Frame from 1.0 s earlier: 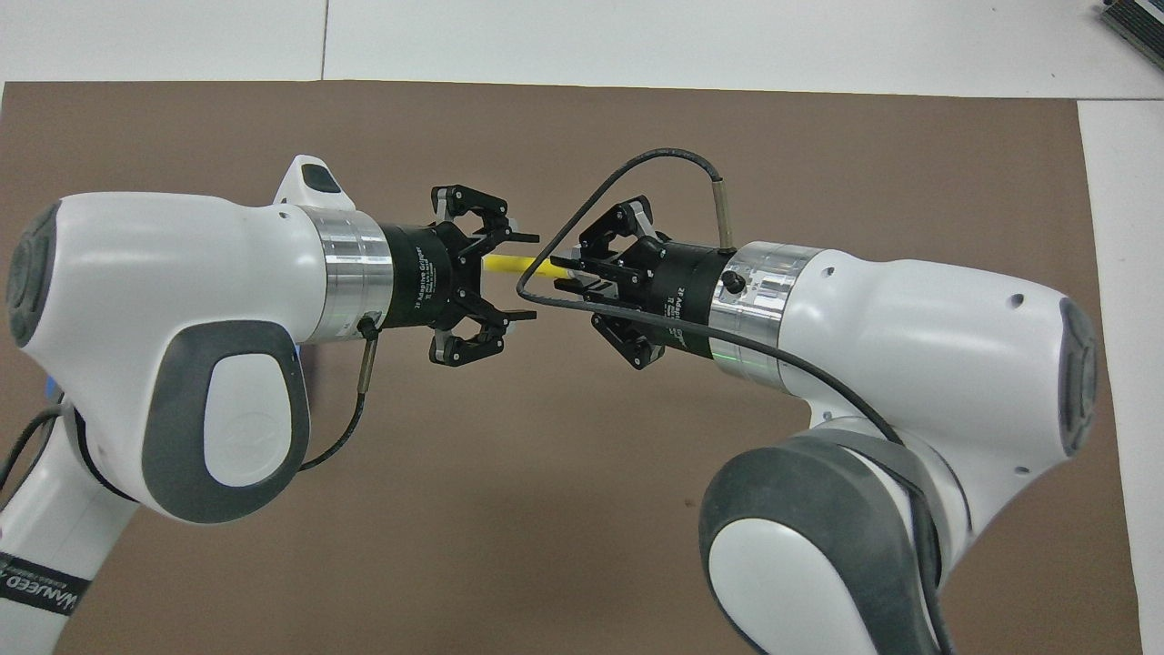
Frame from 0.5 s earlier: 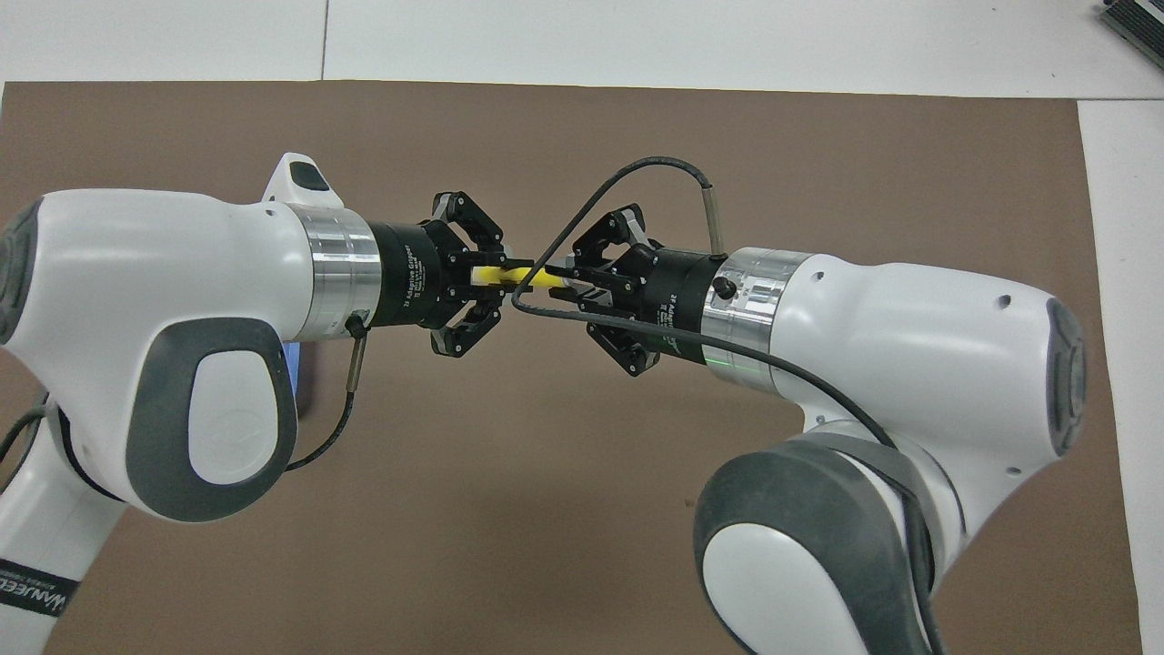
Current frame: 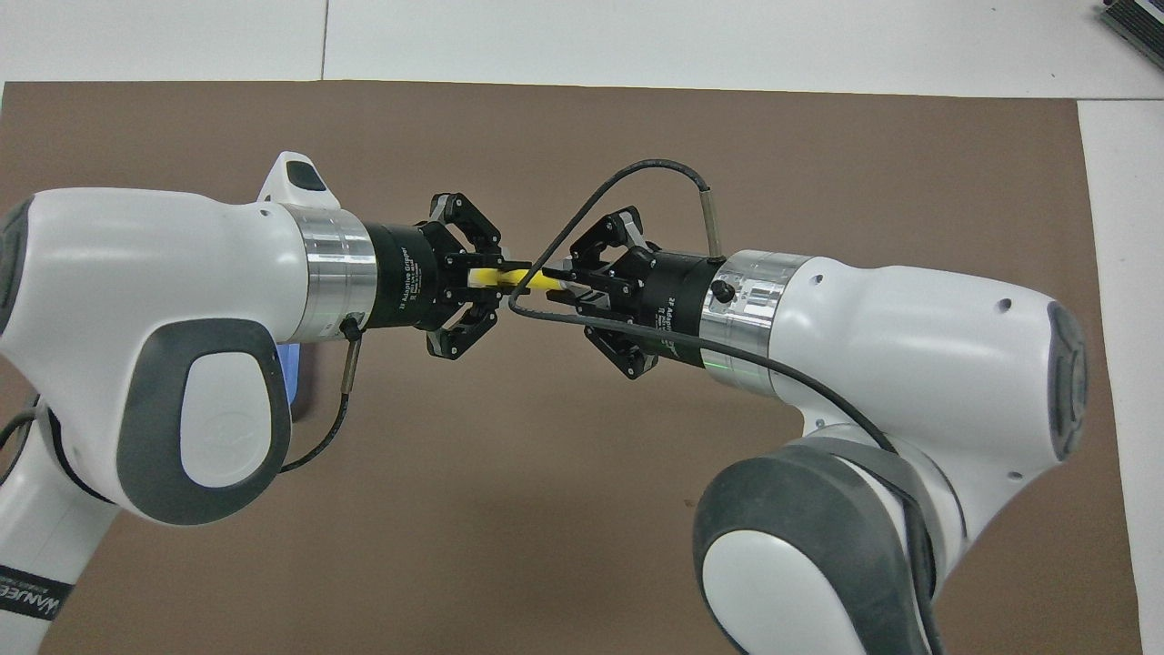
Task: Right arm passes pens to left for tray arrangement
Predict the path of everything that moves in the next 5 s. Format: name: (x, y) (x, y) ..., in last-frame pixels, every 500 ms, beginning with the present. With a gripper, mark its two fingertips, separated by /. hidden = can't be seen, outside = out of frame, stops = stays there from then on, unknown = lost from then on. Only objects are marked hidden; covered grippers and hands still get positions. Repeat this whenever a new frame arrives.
yellow pen: (524, 280) (522, 283) (411, 328) (274, 348) (143, 350) (67, 340) (82, 332) (106, 328) (132, 322) stops
robot's left gripper: (522, 264)/(521, 282) (518, 279)/(516, 296) (421, 316)/(413, 331) (259, 344)/(245, 352) (119, 357)/(102, 358) (77, 341)/(61, 339) (88, 332)/(74, 331) (121, 329)/(108, 330) (139, 320)/(126, 321) (160, 315)/(103, 318) (149, 298)/(80, 301)
robot's right gripper: (555, 289)/(551, 272) (562, 304)/(552, 252) (659, 350)/(615, 273) (835, 371)/(762, 330) (938, 369)/(855, 354) (984, 344)/(900, 345) (984, 338)/(900, 342) (993, 347)/(908, 350) (1064, 351)/(970, 349) (1100, 346)/(1005, 343) (1087, 331)/(993, 329)

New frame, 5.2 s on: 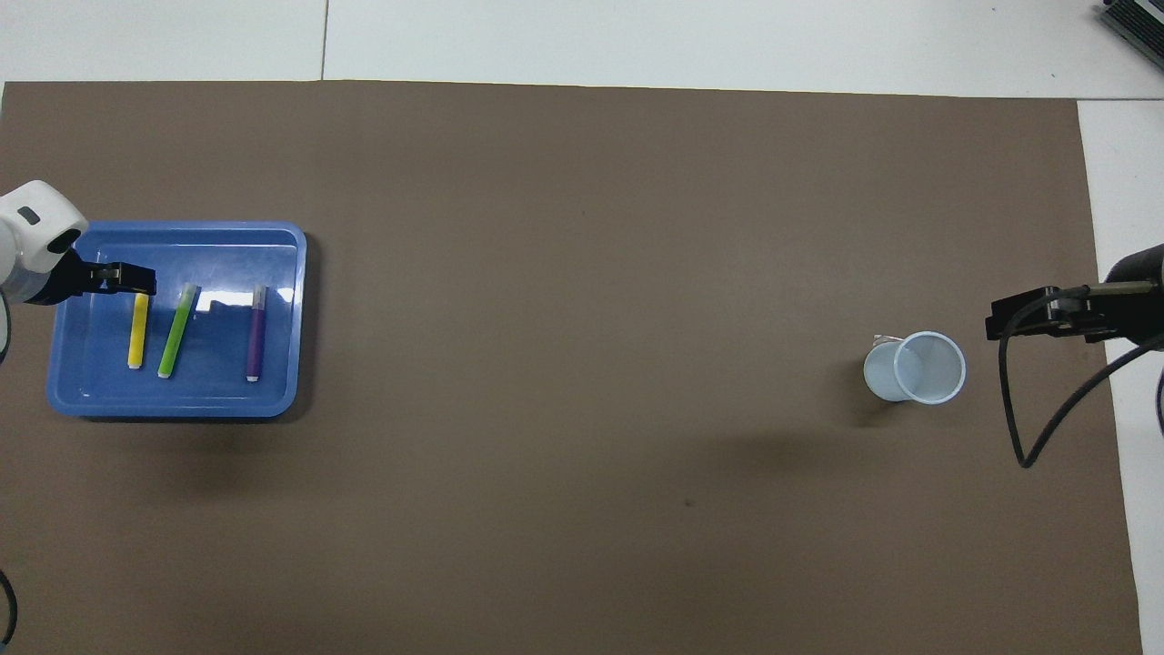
robot's left gripper: (144, 283)/(73, 284) (149, 252)/(71, 258) (153, 237)/(66, 252) (128, 253)/(30, 271) (79, 260)/outside (104, 264)/outside (131, 265)/(27, 275) (141, 266)/(40, 277) (129, 277)/(26, 289) stops

